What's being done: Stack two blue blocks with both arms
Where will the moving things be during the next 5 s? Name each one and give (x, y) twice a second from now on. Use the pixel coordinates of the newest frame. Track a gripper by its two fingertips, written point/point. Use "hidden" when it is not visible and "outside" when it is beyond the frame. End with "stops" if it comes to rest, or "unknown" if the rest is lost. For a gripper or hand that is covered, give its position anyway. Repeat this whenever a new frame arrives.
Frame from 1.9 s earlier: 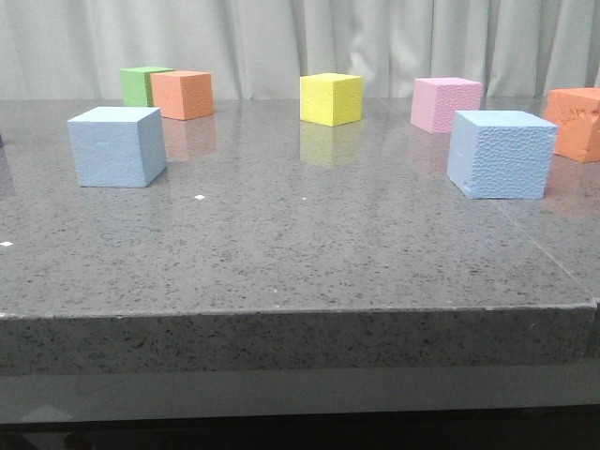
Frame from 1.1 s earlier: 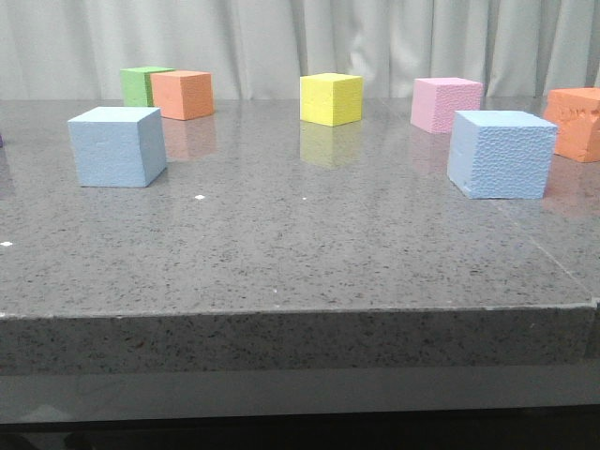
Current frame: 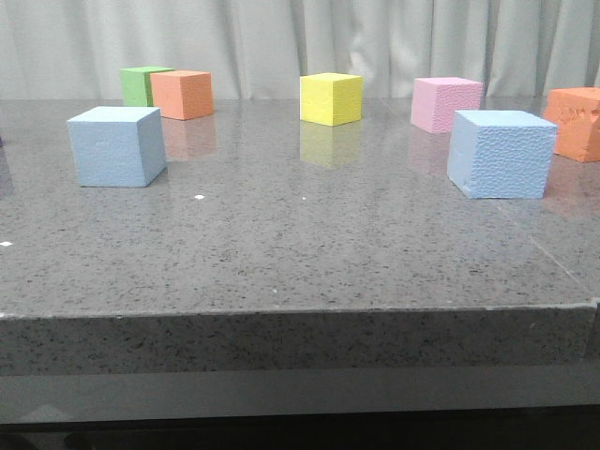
textured blue block: (502, 154) (502, 154) (502, 154) (502, 154) (502, 154) (502, 154) (502, 154) (502, 154) (502, 154) (505, 154) (449, 107)
robot's right gripper: outside outside outside outside outside outside outside (466, 57)/(550, 59) (461, 105)/(542, 111) (464, 127)/(523, 131) (415, 77)/(474, 81)

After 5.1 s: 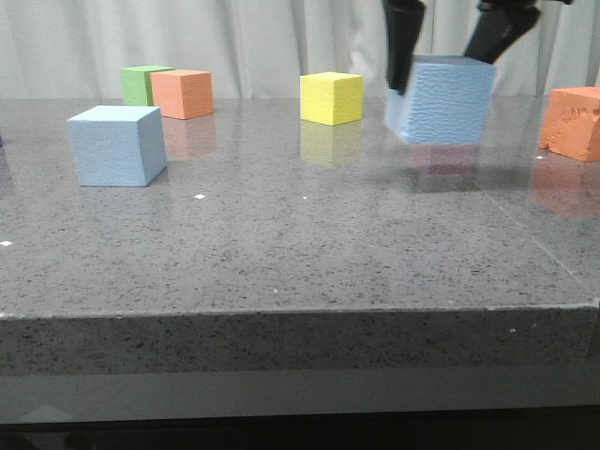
textured blue block: (440, 99) (336, 139) (329, 143) (324, 146) stops
robot's left gripper: outside outside outside outside outside outside outside outside outside (61, 60)/(122, 51) (93, 125)/(157, 120)
robot's right gripper: (399, 73)/(457, 77) (300, 111)/(353, 118) (286, 114)/(353, 124) (305, 5)/(378, 13) outside outside outside outside stops

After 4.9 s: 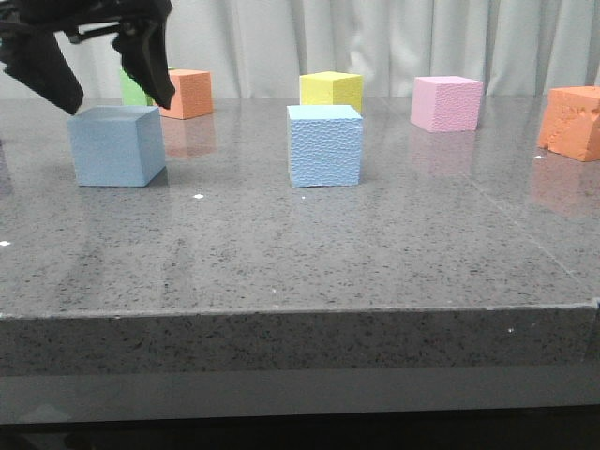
smooth blue block: (117, 146) (118, 141) (155, 112) (242, 48) (304, 23) (317, 54) (321, 72) (322, 76) stops
robot's left gripper: (89, 106)/(152, 102) (101, 149)/(157, 144) (119, 98)/(169, 93) outside (300, 23)/(321, 32) (319, 38)/(329, 53) (322, 73)/(330, 90) (321, 71)/(330, 92) outside outside outside

